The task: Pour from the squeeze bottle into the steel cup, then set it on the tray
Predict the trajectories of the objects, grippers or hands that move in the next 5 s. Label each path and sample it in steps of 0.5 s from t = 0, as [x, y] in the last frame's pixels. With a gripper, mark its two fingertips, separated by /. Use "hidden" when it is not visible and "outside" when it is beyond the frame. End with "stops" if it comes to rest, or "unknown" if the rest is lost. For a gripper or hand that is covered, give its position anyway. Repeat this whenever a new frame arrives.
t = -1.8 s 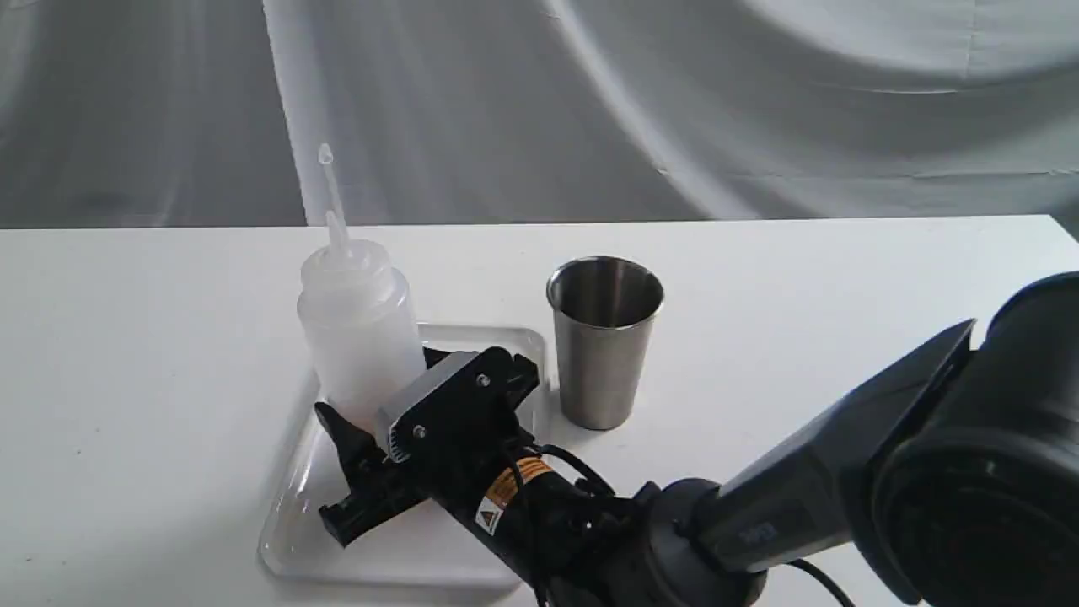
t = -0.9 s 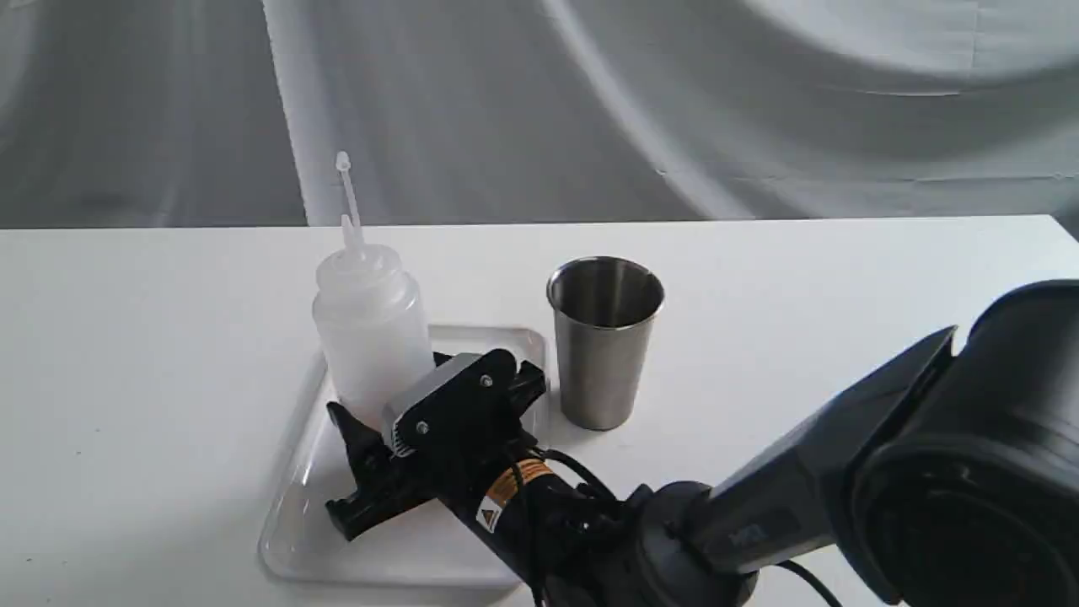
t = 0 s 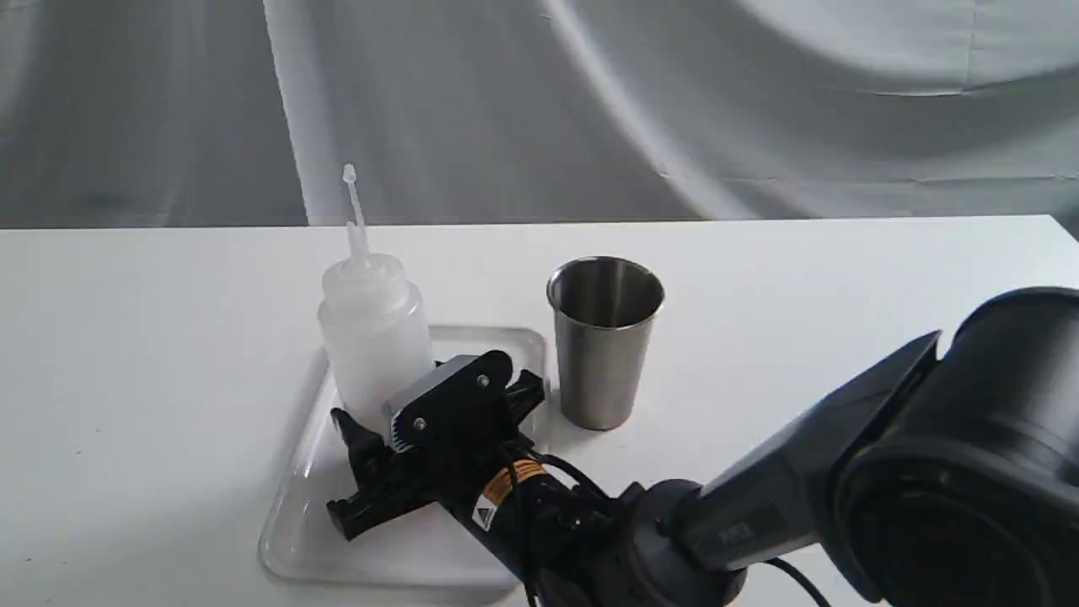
translucent squeeze bottle with amber liquid: [379, 361] [379, 366] [378, 366] [379, 366] [389, 378] stops
robot's right gripper: [344, 417]/[420, 369] [346, 424]/[421, 376] [345, 424]/[421, 376] [349, 423]/[424, 375] [348, 442]/[435, 387] [337, 452]/[446, 388] [332, 452]/[441, 384] [351, 483]/[460, 403] [370, 497]/[482, 409] [407, 474]/[529, 376] [519, 418]/[631, 328]

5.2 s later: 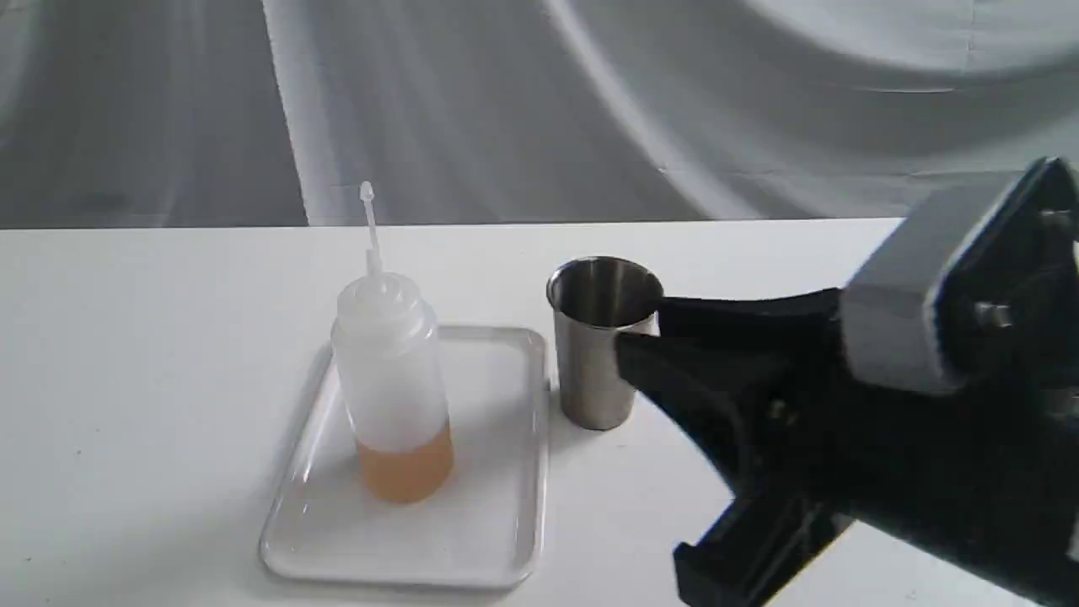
robot's right gripper: [615, 355]/[664, 315] [869, 385]/[869, 385] [927, 524]/[927, 524] outside outside outside outside outside stops

